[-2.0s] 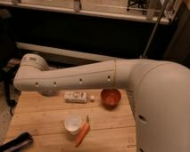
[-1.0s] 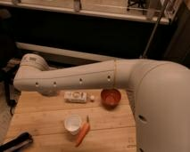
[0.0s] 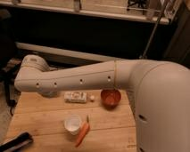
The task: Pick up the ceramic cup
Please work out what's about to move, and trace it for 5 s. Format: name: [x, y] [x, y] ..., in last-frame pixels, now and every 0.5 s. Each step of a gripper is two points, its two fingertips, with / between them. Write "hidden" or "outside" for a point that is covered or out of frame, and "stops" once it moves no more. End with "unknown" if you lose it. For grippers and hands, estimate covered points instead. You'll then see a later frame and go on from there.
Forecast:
white cup: [73, 125] [73, 125] [73, 125] [73, 125] [73, 125] [73, 127] [72, 132] [73, 138] [70, 137] [67, 136] [67, 136]
robot's right gripper: [58, 94]/[57, 97] [61, 99]/[60, 104] [69, 98]/[65, 116] [77, 101]/[69, 124] [83, 106]/[75, 128] [84, 109]/[72, 128] [86, 115]/[77, 130] [81, 121]/[79, 125] [80, 120]/[78, 122] [78, 110]/[72, 122] [78, 111]/[72, 122]

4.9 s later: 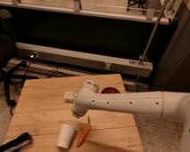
white cup: [66, 136] [69, 137] [71, 138] [71, 138] [69, 137] [67, 136] [68, 137] [70, 137] stops
robot's right gripper: [78, 111]/[72, 122] [78, 108]/[73, 119] [71, 109]/[66, 121] [71, 109]/[65, 121] [67, 110]/[62, 121] [69, 112]/[67, 121] [84, 119]/[86, 125] [81, 114]/[80, 120] [75, 117]/[74, 123] [74, 123]/[72, 129] [73, 131]/[71, 137]

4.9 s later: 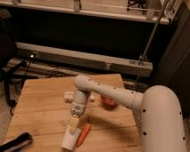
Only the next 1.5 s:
white cup: [71, 138] [69, 140] [72, 125] [75, 109]
robot's right gripper: [73, 130]/[71, 136] [71, 137]/[71, 137] [70, 120]/[69, 121] [74, 111]/[73, 112]

